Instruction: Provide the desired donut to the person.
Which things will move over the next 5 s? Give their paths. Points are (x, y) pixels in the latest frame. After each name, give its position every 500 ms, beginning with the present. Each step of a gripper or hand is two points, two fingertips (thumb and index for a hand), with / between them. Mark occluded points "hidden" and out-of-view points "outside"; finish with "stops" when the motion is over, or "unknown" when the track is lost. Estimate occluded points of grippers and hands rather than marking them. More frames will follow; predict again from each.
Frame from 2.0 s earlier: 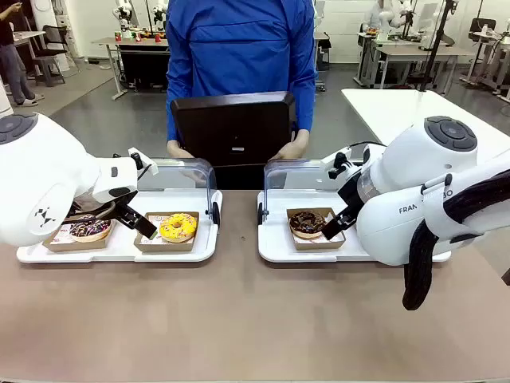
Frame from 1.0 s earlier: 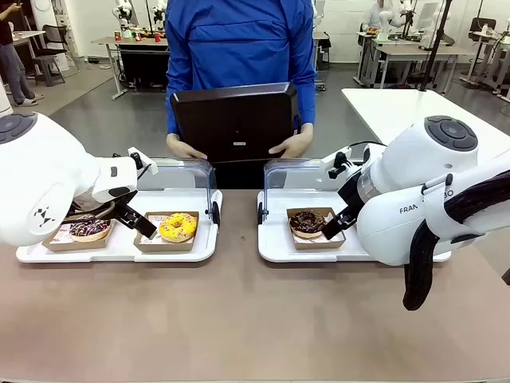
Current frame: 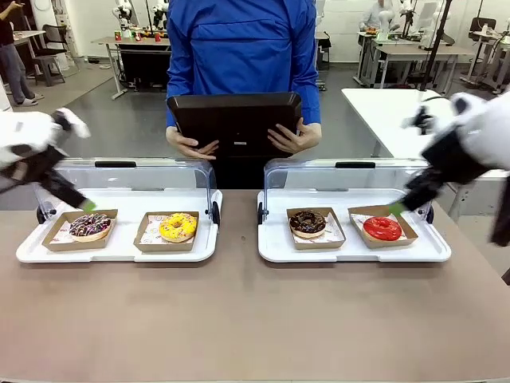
black serving tray: (235, 124) (234, 127) (232, 128) (230, 128) (227, 128) (237, 120) (271, 135) (310, 124) (280, 113) (257, 113) (252, 106)
hand on the left: (178, 128)/(218, 142) (178, 129)/(217, 144) (176, 130)/(215, 144) (174, 130)/(213, 144) (172, 130)/(210, 143) (180, 122)/(216, 142) (181, 149)/(171, 157) (180, 148)/(171, 157) (182, 148)/(172, 157) (185, 150)/(172, 157) (188, 150)/(172, 157)
hand on the right: (299, 123)/(277, 125) (298, 126)/(277, 128) (296, 128)/(274, 130) (292, 128)/(266, 133) (288, 128)/(257, 136) (296, 120)/(265, 128) (318, 130)/(292, 136) (353, 123)/(328, 130) (325, 110)/(322, 125) (303, 109)/(301, 130) (298, 109)/(294, 127)
robot's left gripper: (93, 210)/(73, 191) (11, 212)/(4, 195) outside outside outside outside outside outside outside outside (84, 205)/(82, 178)
robot's right gripper: (408, 191)/(391, 212) (480, 184)/(471, 208) (484, 162)/(477, 187) (485, 152)/(477, 178) stops

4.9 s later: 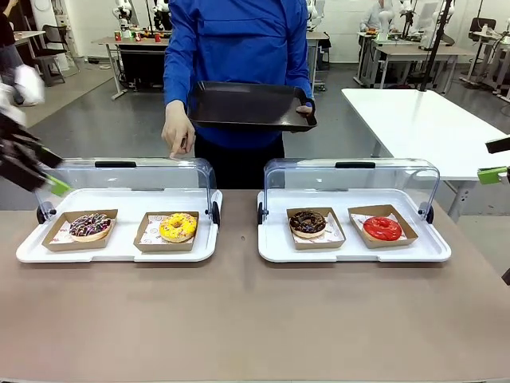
yellow donut in cardboard box: (167, 231) (167, 231) (167, 231) (167, 231) (167, 231) (170, 231) (174, 229) (170, 226) (156, 218) (123, 185) (115, 176)
black serving tray: (251, 106) (255, 105) (255, 106) (254, 106) (254, 107) (253, 108) (252, 108) (251, 108) (251, 108) (252, 109) (247, 116)
hand on the left: (187, 150)/(172, 157) (193, 149)/(174, 157) (192, 149)/(174, 157) (190, 148)/(174, 157) (190, 149)/(174, 157) (188, 149)/(174, 157) (186, 150)/(174, 157) (186, 150)/(174, 157) (186, 150)/(174, 157) (189, 145)/(180, 158) (190, 114)/(187, 131)
robot's left gripper: (67, 193)/(63, 168) (119, 234)/(119, 206) (139, 239)/(141, 209) (137, 241)/(139, 212) (138, 247)/(141, 217) (144, 239)/(145, 233) (145, 246)/(146, 236) (148, 242)/(148, 242) (131, 238)/(131, 237) (90, 209)/(90, 208) (80, 197)/(81, 197)

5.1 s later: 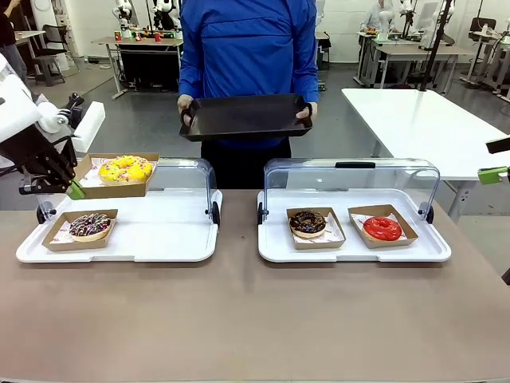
yellow donut in cardboard box: (115, 176) (114, 176) (114, 176) (114, 176) (125, 162) (167, 135) (199, 140) (206, 140) (204, 140) (204, 134) (203, 128)
black serving tray: (246, 117) (237, 124) (240, 138) (241, 144) (239, 144) (233, 144) (233, 144) (232, 143) (231, 141) (230, 136) (228, 131)
hand on the left: (190, 106)/(189, 124) (189, 111)/(178, 126) (177, 118)/(170, 136) (173, 124)/(171, 141) (169, 125)/(169, 139) (163, 122)/(163, 138) (163, 122)/(163, 138) (162, 122)/(161, 138) (162, 121)/(160, 137) (165, 118)/(161, 133) (170, 114)/(162, 128)
hand on the right: (297, 116)/(301, 126) (304, 118)/(299, 131) (313, 125)/(313, 144) (316, 132)/(316, 148) (310, 128)/(314, 147) (304, 124)/(309, 146) (304, 122)/(308, 146) (304, 122)/(307, 145) (303, 121)/(306, 144) (300, 119)/(303, 139) (297, 117)/(299, 134)
robot's left gripper: (80, 196)/(80, 196) (79, 197)/(79, 196) (79, 197)/(79, 196) (79, 197)/(79, 196) (80, 195)/(80, 194) (136, 150)/(136, 150) (175, 151)/(175, 151) (180, 153)/(184, 140) (177, 154)/(181, 141) (173, 156)/(180, 135) (171, 155)/(179, 134)

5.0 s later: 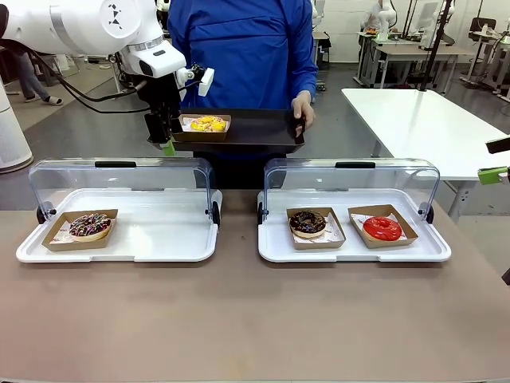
yellow donut in cardboard box: (203, 128) (205, 123) (206, 124) (206, 125) (207, 125) (208, 126) (208, 126) (196, 127) (182, 126) (179, 123) (183, 120)
black serving tray: (228, 131) (228, 125) (229, 127) (229, 127) (229, 127) (231, 128) (230, 128) (218, 130) (203, 129) (200, 127) (205, 124)
hand on the left: (170, 114)/(162, 128) (178, 117)/(160, 126) (180, 119)/(160, 128) (181, 119)/(161, 128) (181, 120)/(162, 128) (182, 122)/(165, 128) (177, 123)/(165, 128) (166, 122)/(154, 126) (154, 121)/(144, 123) (152, 119)/(141, 120) (155, 117)/(144, 117)
hand on the right: (297, 117)/(299, 134) (296, 117)/(301, 132) (296, 118)/(301, 132) (295, 119)/(301, 133) (294, 120)/(300, 133) (293, 120)/(300, 133) (292, 121)/(299, 132) (320, 132)/(337, 134) (348, 141)/(365, 150) (360, 145)/(376, 157) (361, 145)/(378, 157)
robot's left gripper: (171, 155)/(179, 134) (170, 159)/(180, 140) (150, 152)/(156, 134) (72, 194)/(67, 169) (42, 185)/(31, 160) (43, 159)/(24, 135) (57, 153)/(39, 128) (65, 162)/(49, 137) (60, 158)/(43, 133) stops

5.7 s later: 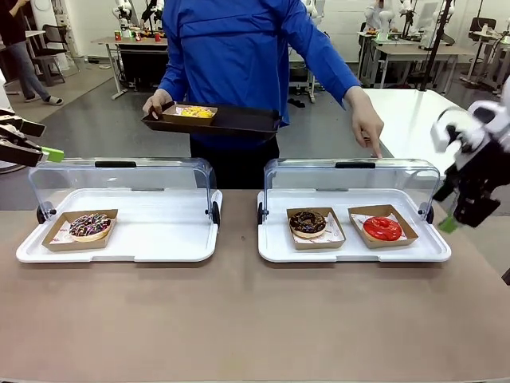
yellow donut in cardboard box: (190, 115) (195, 116) (201, 117) (202, 117) (201, 116) (202, 116) (202, 115) (201, 115) (201, 114) (201, 120) (200, 128)
red donut in cardboard box: (382, 227) (382, 227) (382, 227) (382, 227) (383, 226) (385, 224) (389, 224) (401, 214) (405, 167) (405, 158) (405, 158)
black serving tray: (212, 120) (217, 121) (222, 121) (223, 122) (222, 121) (223, 121) (223, 121) (223, 121) (222, 121) (224, 126) (226, 131)
hand on the left: (160, 113)/(147, 114) (165, 113)/(152, 115) (169, 113)/(156, 117) (170, 114)/(157, 118) (169, 112)/(156, 117) (170, 112)/(156, 117) (170, 112)/(156, 117) (171, 112)/(157, 116) (171, 112)/(157, 115) (170, 112)/(157, 120) (169, 113)/(157, 126)
hand on the right: (363, 145)/(380, 157) (364, 144)/(379, 157) (364, 144)/(379, 157) (362, 144)/(379, 157) (361, 144)/(379, 157) (361, 144)/(379, 157) (361, 144)/(379, 157) (358, 143)/(375, 156) (344, 139)/(355, 150) (331, 133)/(339, 147) (318, 127)/(324, 146)
robot's right gripper: (436, 206)/(443, 234) (423, 225)/(435, 254) (411, 219)/(424, 246) (405, 234)/(411, 247) (410, 239)/(411, 242) (409, 240)/(409, 241) (417, 238)/(418, 239) (448, 230)/(449, 231) (456, 176)/(456, 177) stops

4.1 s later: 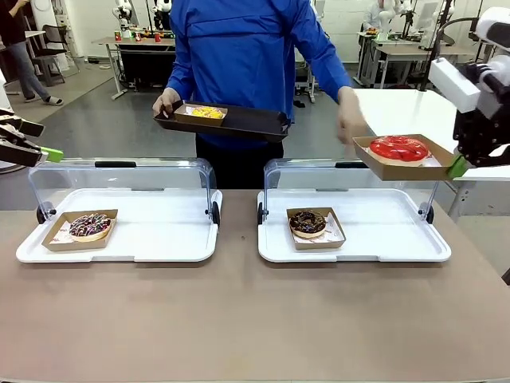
yellow donut in cardboard box: (201, 114) (201, 122) (200, 129) (200, 136) (200, 143) stops
red donut in cardboard box: (406, 157) (405, 158) (405, 158) (404, 159) (404, 159) (374, 135) (314, 114) (282, 119) (275, 133) (269, 144) (267, 143)
black serving tray: (222, 121) (224, 127) (227, 132) (229, 138) (229, 143) (229, 146) stops
hand on the left: (171, 112)/(157, 115) (170, 112)/(157, 121) (169, 113)/(157, 127) (168, 113)/(157, 133) (169, 119)/(158, 138) (169, 123)/(159, 141) stops
hand on the right: (341, 138)/(351, 148) (328, 132)/(336, 147) (315, 125)/(321, 145) (302, 119)/(306, 144) (301, 123)/(305, 148) (301, 127)/(306, 150) (302, 130)/(306, 151) (304, 130)/(306, 152) stops
robot's right gripper: (452, 174)/(453, 175) (454, 176)/(455, 177) (454, 177)/(455, 178) (454, 177)/(455, 178) (454, 177)/(455, 178) (441, 163)/(442, 164) (330, 119)/(330, 120) (300, 137)/(300, 137) (288, 147)/(289, 155) (288, 135)/(290, 151) (287, 130)/(292, 153)

